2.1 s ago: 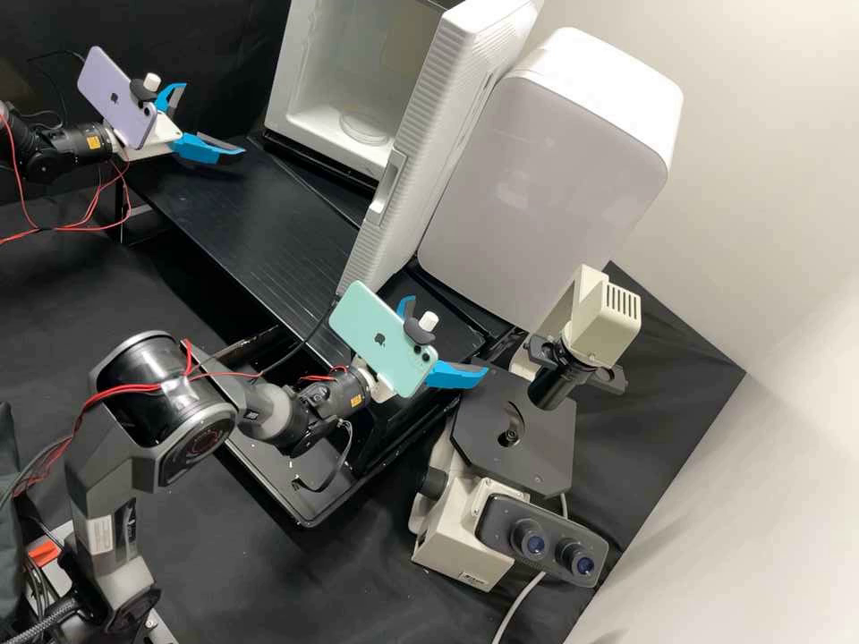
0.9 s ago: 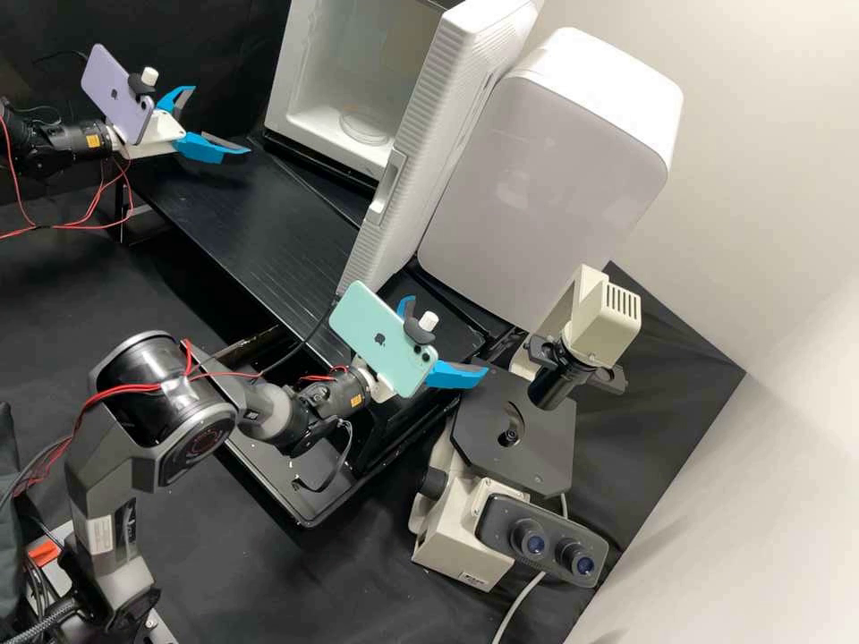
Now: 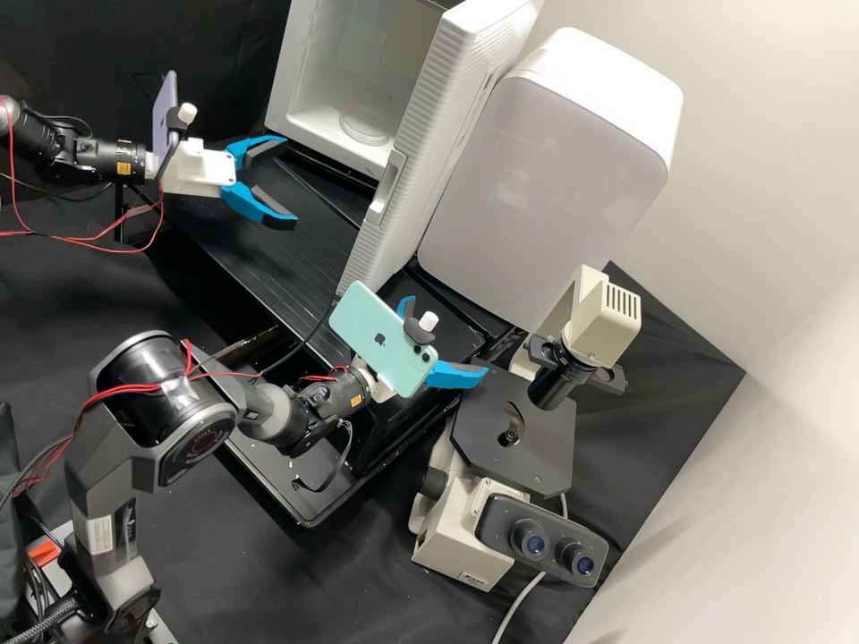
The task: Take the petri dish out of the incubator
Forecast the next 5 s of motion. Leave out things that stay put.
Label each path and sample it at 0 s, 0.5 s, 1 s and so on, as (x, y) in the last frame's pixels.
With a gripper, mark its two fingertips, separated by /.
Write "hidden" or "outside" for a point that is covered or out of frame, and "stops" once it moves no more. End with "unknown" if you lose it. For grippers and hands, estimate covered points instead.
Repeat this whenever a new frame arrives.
robot's left gripper: (283, 218)/(272, 146) (318, 213)/(300, 150) (344, 186)/(314, 128) (363, 170)/(327, 114) (366, 154)/(320, 106) (370, 151)/(317, 107) (369, 141)/(306, 95) (373, 148)/(312, 101) (379, 152)/(319, 106) (383, 154)/(321, 107) (385, 157)/(324, 110)

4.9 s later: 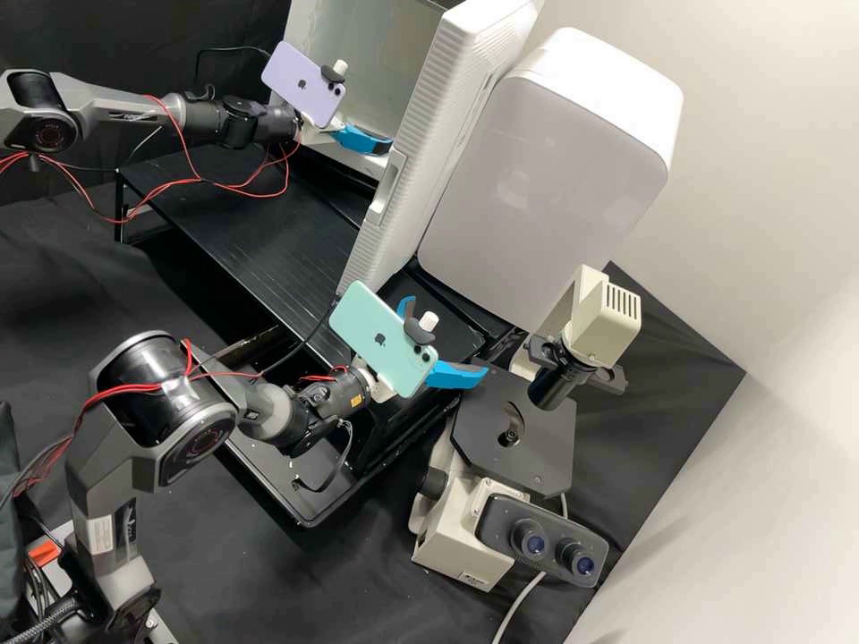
robot's left gripper: (385, 157)/(324, 110) (373, 143)/(346, 122) (378, 145)/(352, 124) (379, 146)/(353, 125) (378, 145)/(351, 124) (378, 145)/(351, 123) (378, 145)/(351, 123) (378, 145)/(352, 124) (379, 146)/(352, 124) (379, 147)/(353, 125) (374, 142)/(348, 120)

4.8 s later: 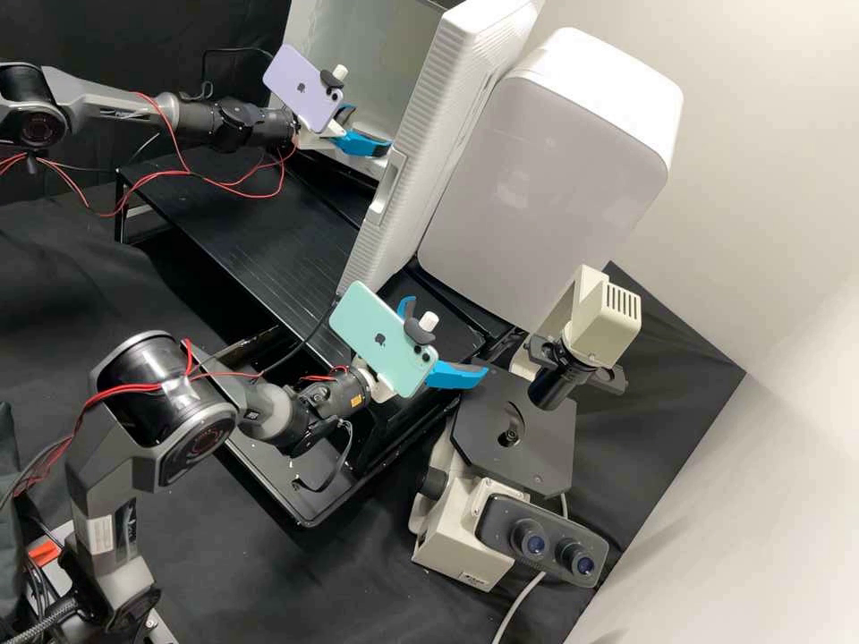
clear petri dish: (373, 126) (371, 118) (362, 116) (327, 138) (293, 160) (273, 183) (257, 188) (253, 198) (252, 210) stops
robot's left gripper: (374, 145)/(348, 124) (377, 128)/(353, 105) (373, 125)/(350, 101) (333, 135)/(316, 107) (287, 173)/(278, 142) (265, 196)/(258, 166) (254, 198)/(239, 172) (247, 234)/(235, 208) (244, 245)/(235, 217) (248, 232)/(237, 203) (252, 233)/(237, 198)

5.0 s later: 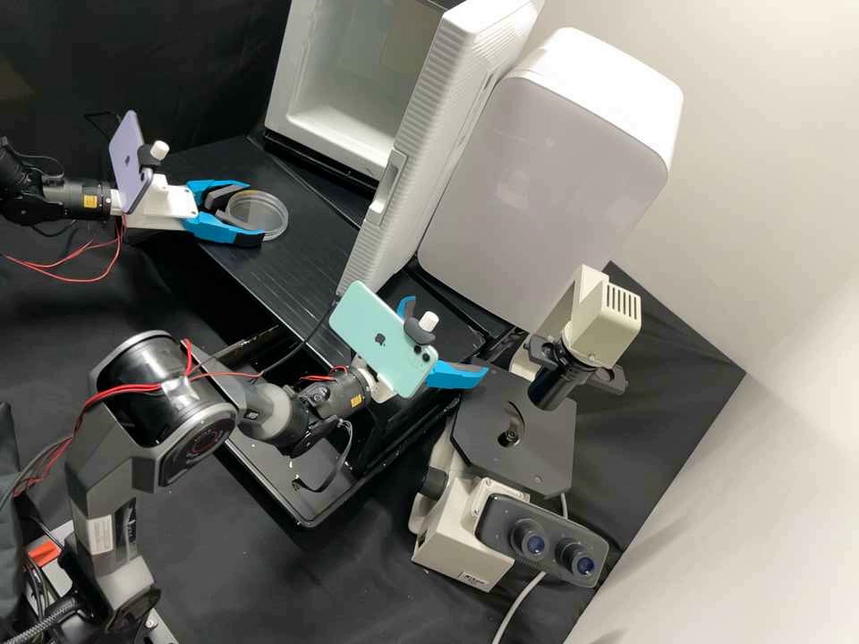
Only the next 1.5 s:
robot's left gripper: (252, 233)/(237, 198) (252, 242)/(220, 174) (253, 240)/(218, 173) (253, 247)/(222, 181)

